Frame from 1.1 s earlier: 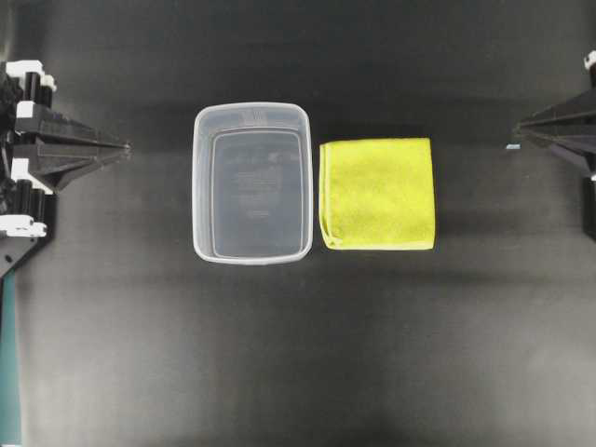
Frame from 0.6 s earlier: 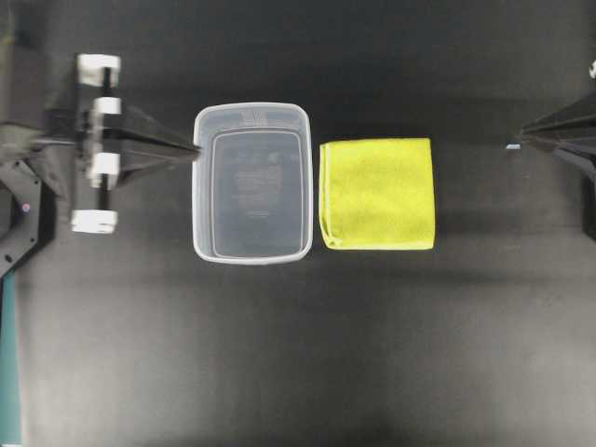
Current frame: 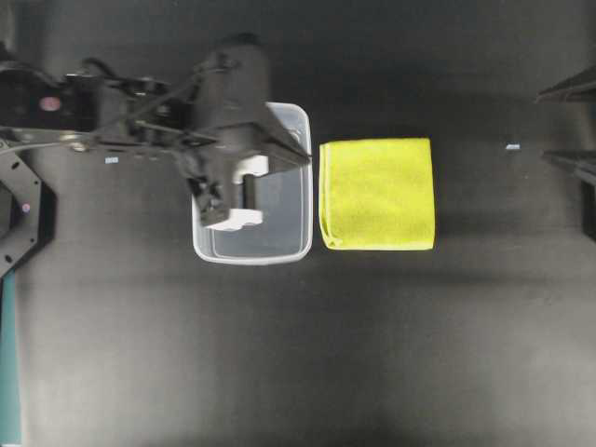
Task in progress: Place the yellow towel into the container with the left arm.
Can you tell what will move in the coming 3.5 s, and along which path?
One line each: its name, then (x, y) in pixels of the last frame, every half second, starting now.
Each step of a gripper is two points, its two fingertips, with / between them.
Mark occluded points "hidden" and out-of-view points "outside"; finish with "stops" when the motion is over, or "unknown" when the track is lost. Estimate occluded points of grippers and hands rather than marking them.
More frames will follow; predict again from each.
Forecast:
yellow towel: (377, 194) (377, 194) (377, 194) (361, 185) (345, 176) (316, 171) (264, 173) (259, 190)
left gripper: (310, 156)/(310, 161) (357, 127)/(365, 191) (381, 156)/(384, 214) (359, 155)/(361, 194) (336, 153)/(337, 173) (301, 151)/(301, 159) (245, 149)/(245, 157) (242, 129)/(248, 178)

